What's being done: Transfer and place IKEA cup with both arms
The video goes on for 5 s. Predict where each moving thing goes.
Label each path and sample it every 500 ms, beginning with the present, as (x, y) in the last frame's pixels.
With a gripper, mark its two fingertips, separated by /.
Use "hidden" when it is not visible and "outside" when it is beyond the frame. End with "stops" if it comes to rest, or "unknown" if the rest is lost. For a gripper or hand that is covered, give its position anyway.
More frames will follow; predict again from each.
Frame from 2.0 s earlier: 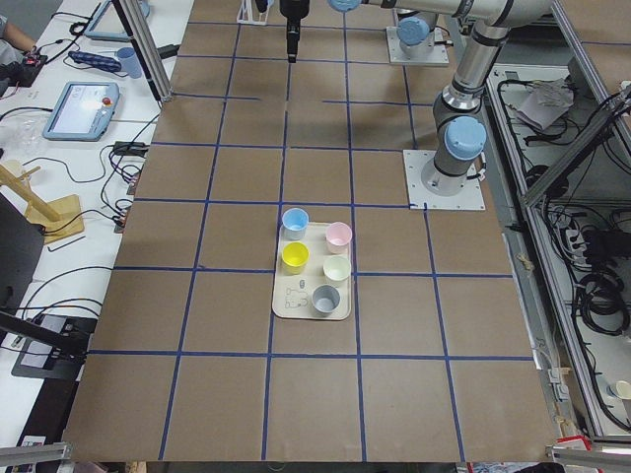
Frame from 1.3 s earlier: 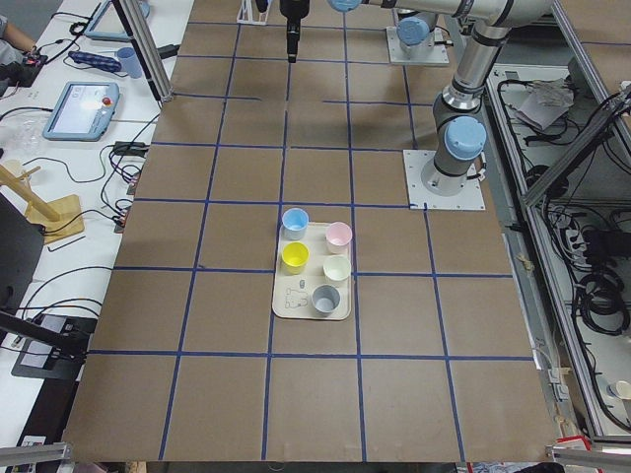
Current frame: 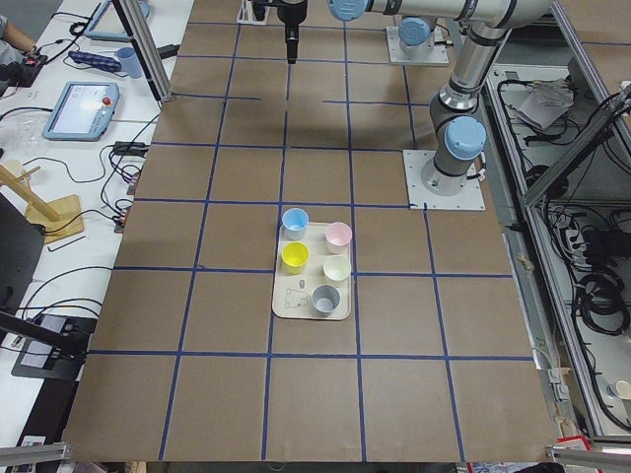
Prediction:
robot's left gripper: (292, 63)/(291, 39) (296, 65)/(292, 37) (300, 58)/(293, 27) (301, 37)/(293, 4) (299, 19)/outside (293, 12)/outside outside outside outside outside outside

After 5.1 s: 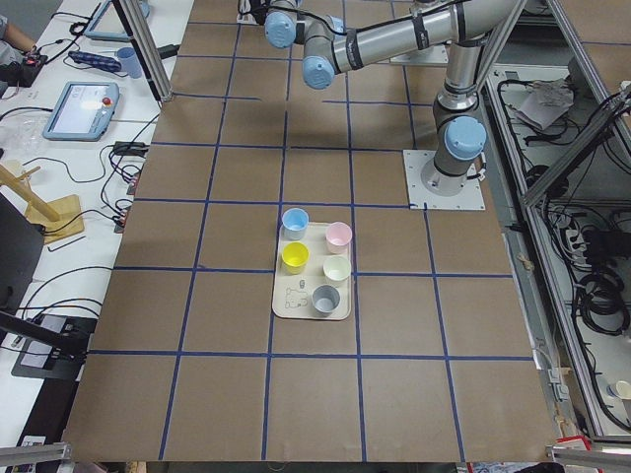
light blue cup: hidden hidden hidden hidden hidden hidden (262, 151) (266, 184) (272, 230) (277, 258) (282, 286)
robot's left gripper: outside outside outside outside (272, 5)/(272, 3) (266, 61)/(266, 60) (267, 118)/(267, 117) (268, 177)/(269, 176) (280, 239)/(280, 238) (285, 268)/(285, 266) (290, 275)/(290, 274)

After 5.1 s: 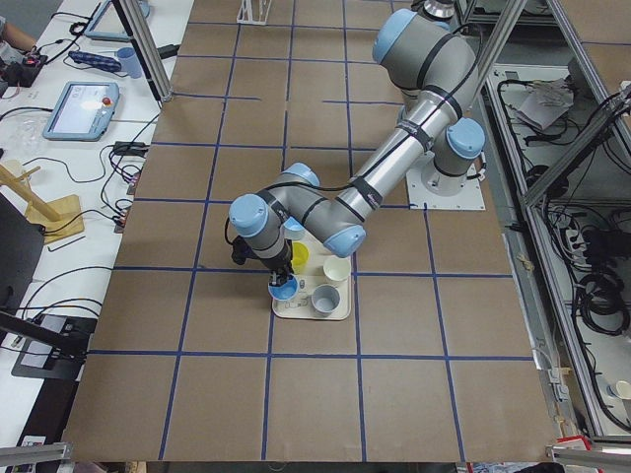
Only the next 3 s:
robot's left gripper: (290, 276)/(290, 274) (286, 284)/(292, 260) (291, 247)/(297, 216) (303, 163)/(307, 135) (314, 100)/(315, 77) (308, 69)/(309, 50) (303, 66)/(305, 47)

